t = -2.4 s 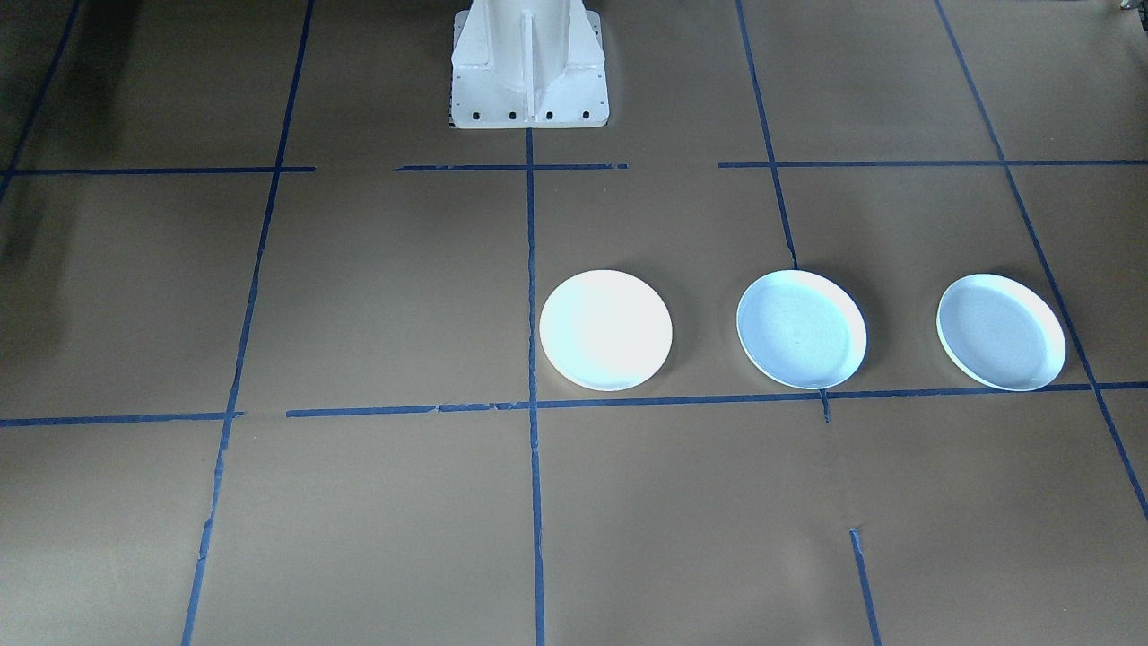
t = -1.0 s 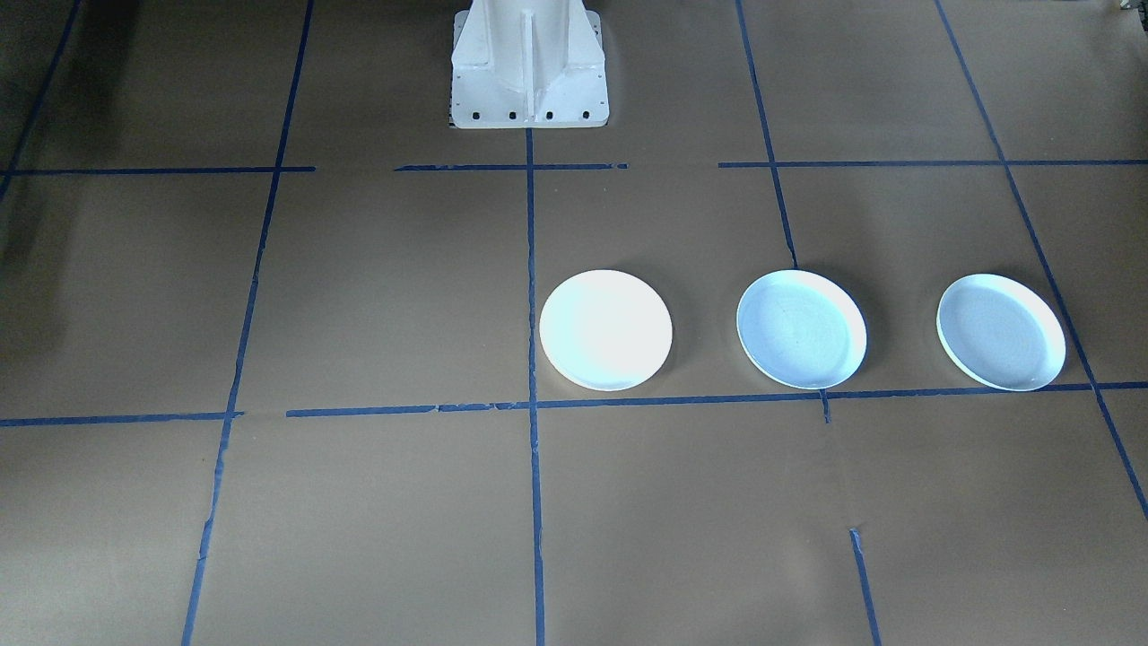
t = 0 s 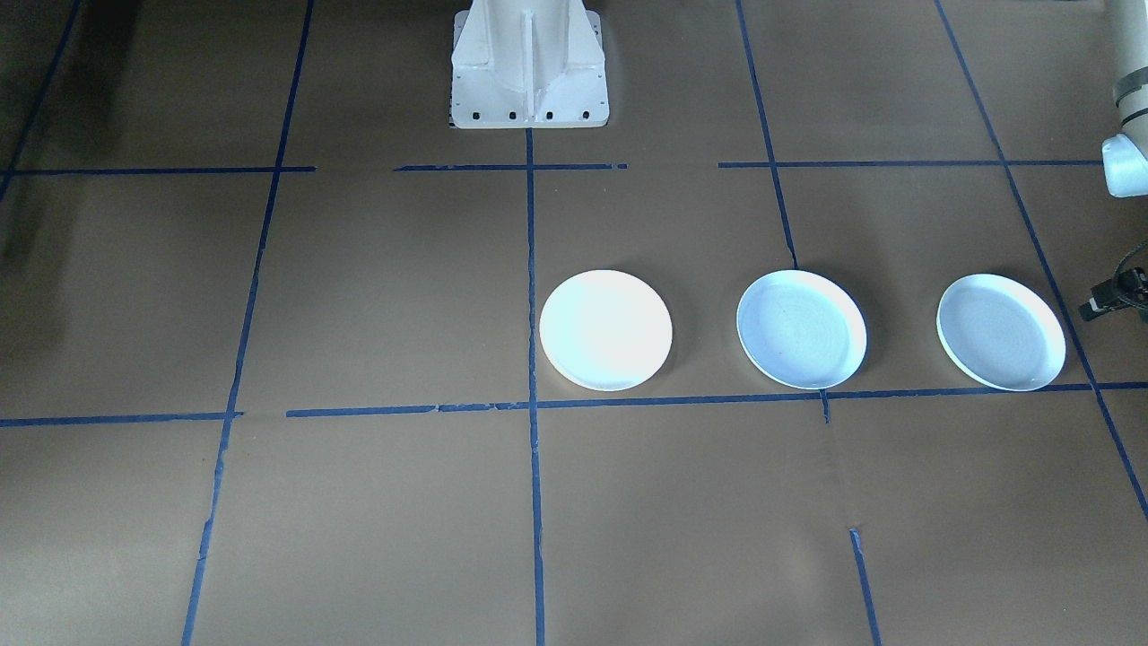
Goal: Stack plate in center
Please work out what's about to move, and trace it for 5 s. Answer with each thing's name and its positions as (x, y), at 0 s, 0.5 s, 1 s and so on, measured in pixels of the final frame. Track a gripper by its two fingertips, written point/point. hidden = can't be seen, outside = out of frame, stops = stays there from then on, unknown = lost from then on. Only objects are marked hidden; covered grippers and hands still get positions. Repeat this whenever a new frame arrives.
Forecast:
pale blue plate: (1001, 332) (1001, 332) (1001, 332) (1002, 334) (1002, 336) (987, 333) (945, 321) (898, 320) (849, 322) (802, 325) (802, 328)
black gripper: (1082, 314)/(1082, 310) (1065, 314)/(1065, 310) (1050, 315)/(1050, 311) (1052, 321)/(1052, 318) (1055, 328)/(1055, 324) (1041, 328)/(1041, 325) (1001, 318)/(1001, 315) (953, 316)/(953, 312) (903, 316)/(903, 312) (853, 316)/(853, 312) (820, 319)/(820, 314)

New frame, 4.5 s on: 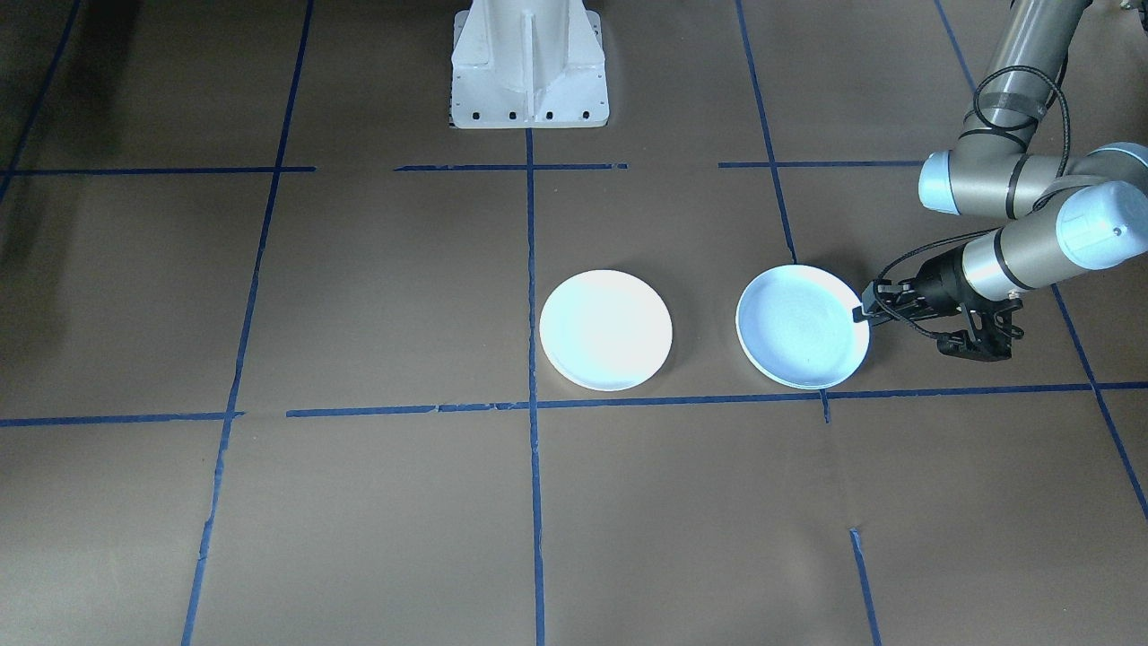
white plate: (606, 330) (606, 330) (606, 330) (606, 330) (606, 330) (606, 330) (606, 330) (621, 335) (730, 325) (783, 323) (806, 324)
black gripper: (854, 316)/(854, 312) (821, 319)/(821, 314) (748, 316)/(749, 311) (671, 313)/(673, 308) (650, 313)/(651, 308) (648, 315)/(649, 310) (646, 316)/(648, 312) (679, 326)/(681, 322) (789, 316)/(789, 312) (840, 314)/(840, 310) (862, 314)/(862, 311)

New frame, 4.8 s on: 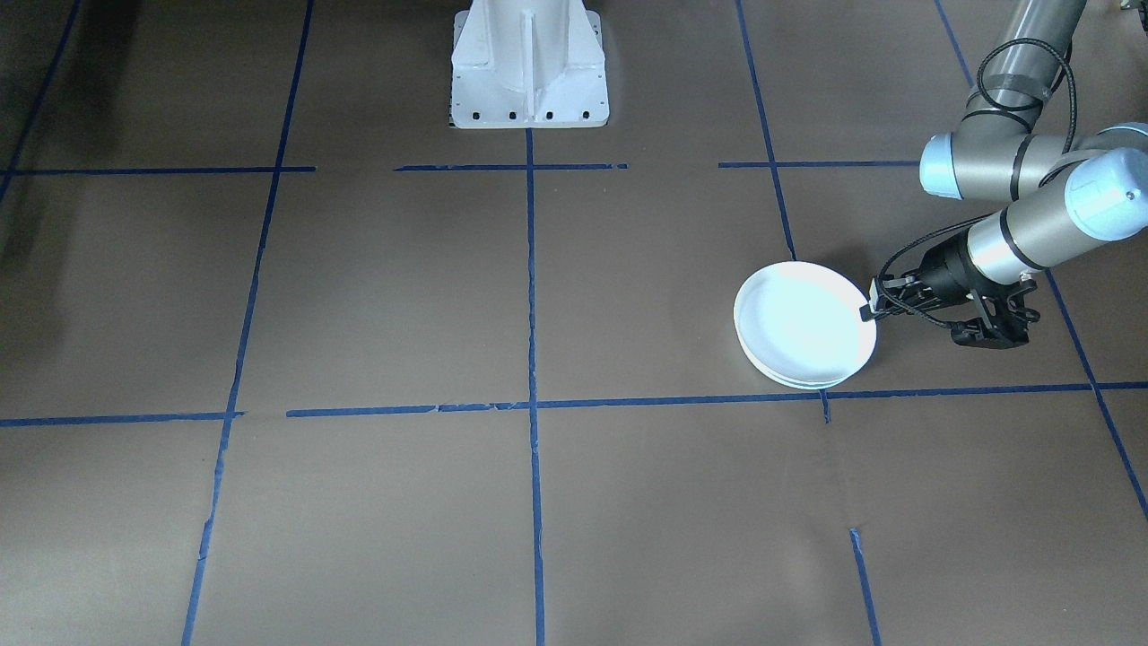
black gripper: (861, 314)/(861, 310) (863, 315)/(863, 311) (866, 315)/(866, 312) (869, 316)/(869, 312) (921, 315)/(921, 311) (973, 314)/(973, 311) outside outside outside outside outside

